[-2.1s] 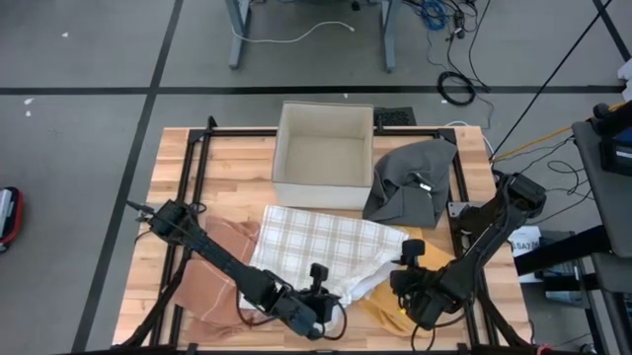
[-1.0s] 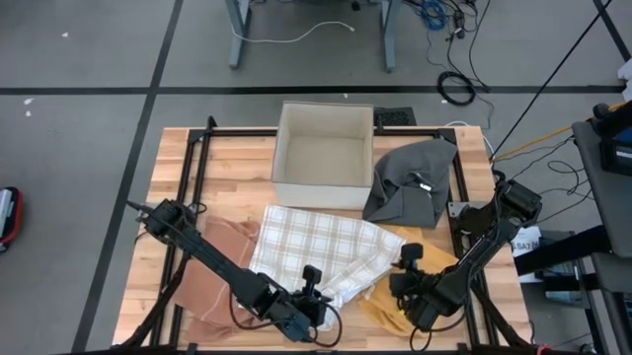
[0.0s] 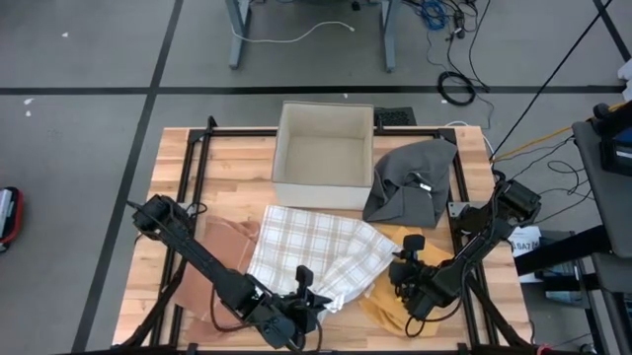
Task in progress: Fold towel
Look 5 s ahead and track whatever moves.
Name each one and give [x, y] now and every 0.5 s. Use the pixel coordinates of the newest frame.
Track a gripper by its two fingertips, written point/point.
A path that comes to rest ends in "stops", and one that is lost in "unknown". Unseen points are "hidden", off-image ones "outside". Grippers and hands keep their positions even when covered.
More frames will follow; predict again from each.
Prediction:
white plaid towel: [315, 264] [315, 265] [311, 268] [302, 273] [297, 271] [292, 269] stops
robot's left gripper: [333, 302]/[333, 302] [332, 303]/[332, 304] [327, 323]/[327, 324] [318, 338]/[318, 339] [297, 325]/[297, 326] [270, 296]/[270, 297] [257, 282]/[261, 292] [251, 284]/[254, 294] [274, 301]/[276, 312] [303, 306]/[303, 317] [309, 310]/[308, 331]
robot's right gripper: [392, 261]/[393, 253] [392, 255]/[392, 255] [383, 249]/[383, 249] [363, 225]/[363, 225] [328, 220]/[328, 220] [313, 210]/[313, 210] [319, 205]/[317, 194] [349, 247]/[345, 238] [346, 248]/[342, 240] [342, 251]/[338, 243] [339, 251]/[335, 243]

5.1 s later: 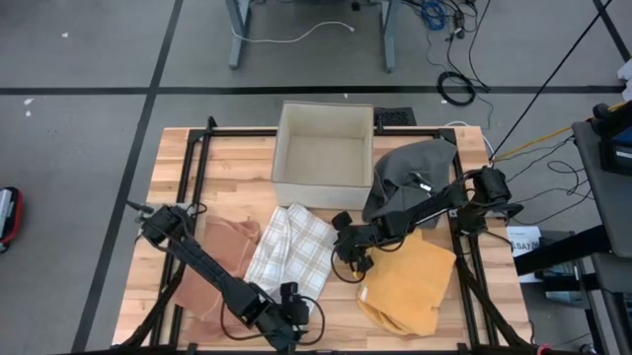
white plaid towel: [292, 268] [295, 270] [298, 272] [304, 267] [315, 251] [324, 240] [327, 243] [324, 264] [324, 274] stops
robot's left gripper: [309, 312]/[308, 332] [300, 303]/[299, 320] [298, 316]/[298, 316] [285, 328]/[285, 329] [280, 288]/[280, 289] [286, 238]/[286, 239] [285, 262]/[283, 265] [285, 306]/[282, 311] [286, 323]/[283, 328] [279, 325]/[276, 330] [271, 323]/[268, 328]
robot's right gripper: [338, 250]/[334, 243] [337, 246]/[337, 246] [340, 253]/[340, 253] [360, 275]/[360, 275] [374, 245]/[374, 245] [368, 216]/[368, 216] [370, 238]/[370, 238] [373, 285]/[373, 285] [372, 288]/[371, 286] [373, 289]/[368, 276] [372, 279]/[368, 265]

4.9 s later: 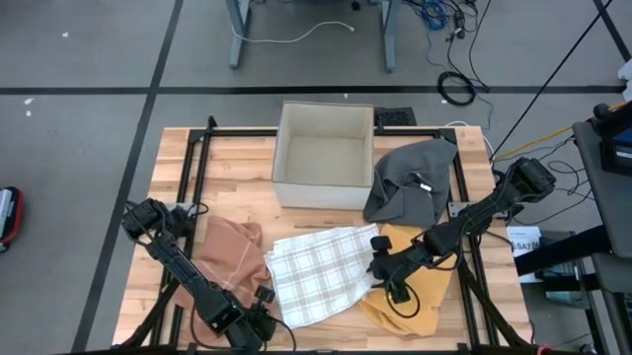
robot's left gripper: [271, 323]/[269, 328] [272, 322]/[270, 327] [275, 318]/[273, 323] [281, 317]/[279, 322] [281, 304]/[279, 309] [277, 296]/[275, 301] [273, 291]/[271, 295] [275, 286]/[273, 290] [274, 289]/[272, 293] [280, 300]/[272, 311] [279, 298]/[269, 311]
robot's right gripper: [371, 286]/[366, 272] [369, 280]/[366, 266] [338, 318]/[331, 303] [306, 334]/[299, 320] [292, 322]/[287, 308] [293, 324]/[287, 310] [291, 324]/[287, 311] [290, 317]/[290, 315] [291, 329]/[291, 329] [294, 327]/[294, 327] [296, 324]/[296, 323]

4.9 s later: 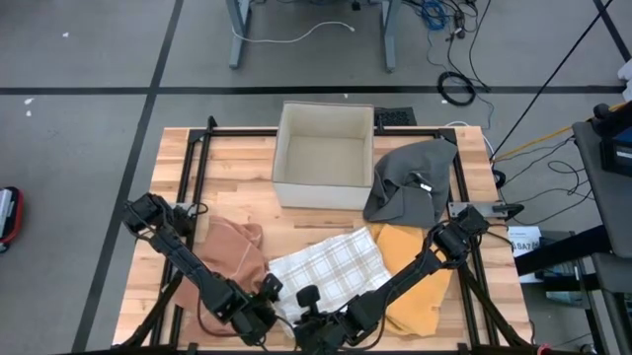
white plaid towel: [330, 282] [330, 281] [331, 279] [335, 273] [336, 270] [336, 270] [327, 272] [333, 272] [337, 272] stops
robot's left gripper: [279, 300]/[269, 314] [284, 289]/[277, 301] [276, 292]/[276, 293] [289, 270]/[288, 271] [289, 267]/[289, 268] [287, 266]/[287, 266] [274, 259]/[274, 259] [295, 256]/[295, 256] [303, 255]/[303, 255] [315, 253]/[315, 253] [324, 255]/[322, 257]
robot's right gripper: [294, 323]/[294, 323] [297, 330]/[296, 326] [299, 335]/[297, 329] [299, 338]/[296, 324] [291, 317]/[289, 306] [291, 317]/[291, 313] [278, 316]/[278, 316] [285, 319]/[285, 319] [300, 317]/[300, 316] [315, 322]/[315, 321] [310, 322]/[313, 312]

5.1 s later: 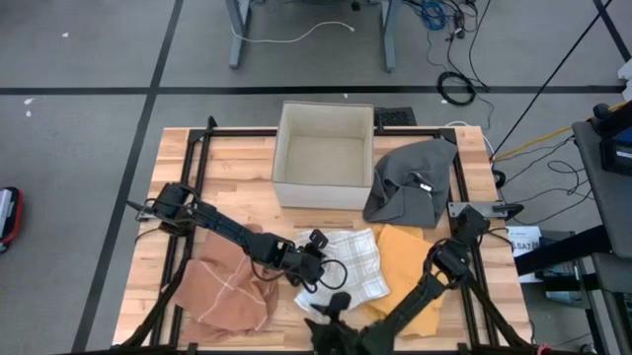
robot's left gripper: [326, 255]/[324, 258] [328, 252]/[324, 258] [327, 251]/[324, 257] [328, 251]/[324, 257] [330, 253]/[326, 260] [331, 247]/[328, 253] [316, 260]/[312, 267] [314, 275]/[309, 281] [318, 276]/[313, 282] [309, 280]/[305, 286] [310, 278]/[305, 284]
robot's right gripper: [305, 316]/[310, 303] [299, 299]/[302, 291] [316, 296]/[317, 296] [337, 307]/[337, 306] [343, 317]/[349, 308] [315, 319]/[318, 309] [338, 295]/[342, 289] [348, 300]/[351, 295] [330, 279]/[333, 274] [319, 268]/[321, 263] [349, 264]/[352, 260]

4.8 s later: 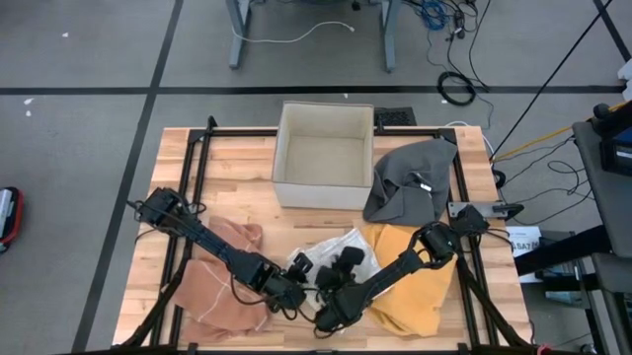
robot's left gripper: [309, 281]/[304, 287] [312, 276]/[307, 282] [313, 265]/[309, 271] [310, 274]/[305, 281] [298, 295]/[291, 301] [292, 304]/[286, 310] [292, 304]/[285, 310] [294, 287]/[289, 294] [296, 274]/[292, 280] [294, 266]/[289, 274] [301, 258]/[293, 268]
robot's right gripper: [335, 260]/[338, 255] [345, 295]/[347, 289] [342, 323]/[344, 311] [350, 333]/[352, 323] [342, 330]/[342, 319] [344, 330]/[345, 314] [331, 318]/[331, 317] [327, 309]/[327, 309] [337, 311]/[337, 311] stops

